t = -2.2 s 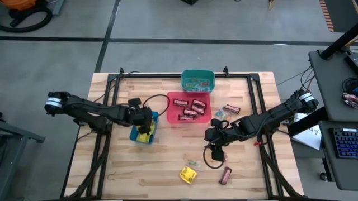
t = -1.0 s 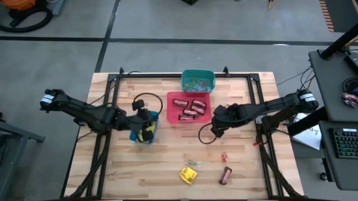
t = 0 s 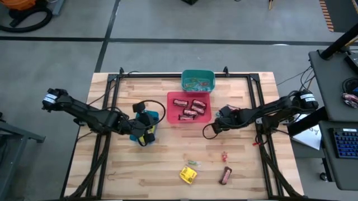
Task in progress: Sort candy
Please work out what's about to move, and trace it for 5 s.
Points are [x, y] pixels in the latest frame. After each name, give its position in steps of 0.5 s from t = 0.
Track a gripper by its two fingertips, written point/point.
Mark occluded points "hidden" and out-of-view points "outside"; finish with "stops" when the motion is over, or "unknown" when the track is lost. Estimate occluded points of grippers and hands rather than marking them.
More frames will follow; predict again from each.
robot's left gripper: [159, 118]/[159, 118] [159, 118]/[159, 118] [159, 118]/[159, 118] [159, 119]/[159, 119] [159, 119]/[159, 119] [159, 119]/[159, 119] [161, 121]/[161, 121] [165, 127]/[165, 127] [171, 146]/[171, 146] [179, 161]/[178, 164] [186, 170]/[183, 179]
robot's right gripper: [219, 122]/[224, 120] [222, 122]/[222, 122] [221, 118]/[221, 118] [212, 99]/[212, 99] [209, 80]/[209, 80] [210, 83]/[210, 83] [207, 80]/[209, 77] [208, 101]/[209, 99] [212, 137]/[212, 135] [217, 156]/[217, 153] [216, 157]/[216, 155]

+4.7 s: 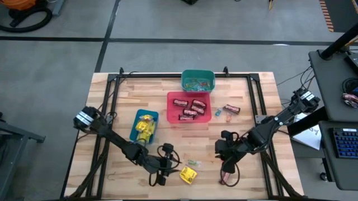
yellow candy packet: [188, 175] [188, 175] [189, 175] [187, 174] [177, 162] [148, 128] stops
robot's left gripper: [181, 163]/[180, 169] [188, 172]/[185, 181] [187, 171]/[185, 179] [186, 175]/[186, 176] [176, 165]/[176, 165] [145, 126]/[146, 127] [144, 129]/[145, 129] [142, 126]/[145, 128] [149, 124]/[152, 128] [155, 126]/[155, 128] [160, 131]/[160, 131]
robot's right gripper: [216, 157]/[216, 154] [216, 157]/[216, 155] [216, 157]/[216, 155] [216, 157]/[216, 155] [216, 157]/[216, 155] [214, 153]/[214, 151] [212, 152]/[212, 149] [209, 150]/[209, 148] [214, 132]/[215, 130] [227, 118]/[229, 117] [230, 120]/[232, 119]

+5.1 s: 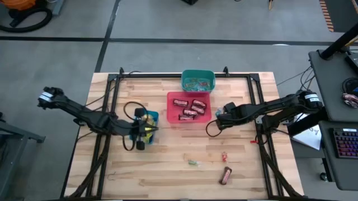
robot's left gripper: [159, 129]/[159, 129] [155, 121]/[155, 121] [155, 121]/[155, 121] [155, 121]/[155, 121] [155, 121]/[155, 121] [158, 123]/[158, 123] [158, 123]/[158, 123] [158, 123]/[158, 123] [158, 123]/[158, 123] [159, 125]/[159, 125] [160, 126]/[160, 126]
robot's right gripper: [227, 119]/[230, 118] [224, 117]/[231, 115] [226, 118]/[232, 117] [226, 118]/[227, 117] [217, 106]/[217, 105] [210, 83]/[211, 82] [207, 77]/[207, 77] [200, 79]/[202, 77] [196, 79]/[200, 76] [195, 105]/[198, 101] [199, 138]/[199, 133]

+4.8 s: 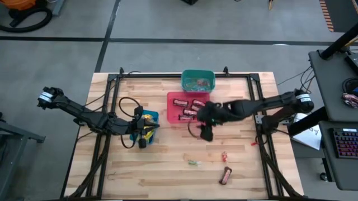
green wrapped candy: [194, 163] [194, 163] [194, 163] [194, 163] [194, 159] hidden hidden hidden hidden hidden [194, 84]
robot's right gripper: [196, 125]/[197, 120] [199, 153]/[198, 147] [199, 165]/[199, 160] [198, 165]/[198, 162] [197, 163]/[197, 163] [196, 145]/[196, 145] [197, 100]/[197, 100] [194, 81]/[194, 81] [190, 80]/[191, 79] [191, 83]/[194, 80] [203, 106]/[205, 103]

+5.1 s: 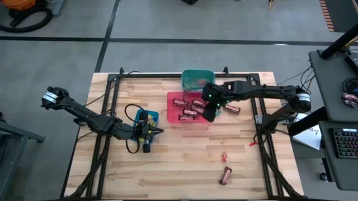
robot's right gripper: [204, 109]/[206, 106] [221, 113]/[225, 106] [229, 112]/[232, 105] [232, 111]/[236, 104] [230, 109]/[232, 105] [231, 106]/[231, 106] [215, 95]/[215, 94] [200, 103]/[200, 103] [197, 110]/[197, 109] stops

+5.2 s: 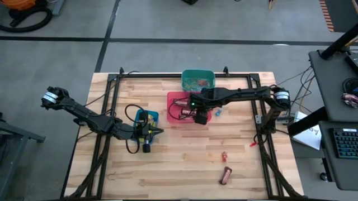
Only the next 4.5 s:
blue wrapped candy: [218, 112] hidden [218, 112] [218, 112] [218, 112] [218, 112] [218, 110] [216, 103] [209, 95] [206, 87]
robot's left gripper: [164, 130]/[164, 130] [164, 130]/[164, 130] [164, 130]/[164, 130] [164, 130]/[164, 130] [164, 130]/[164, 130] [164, 130]/[164, 130] [164, 130]/[164, 130] [164, 130]/[164, 130] [165, 128]/[165, 128] [166, 115]/[166, 115]
robot's right gripper: [198, 111]/[199, 106] [208, 110]/[209, 105] [215, 115]/[217, 110] [218, 113]/[221, 109] [218, 109]/[222, 106] [218, 110]/[221, 108] [220, 109]/[220, 109] [216, 99]/[216, 99] [209, 88]/[209, 88] [207, 80]/[207, 80]

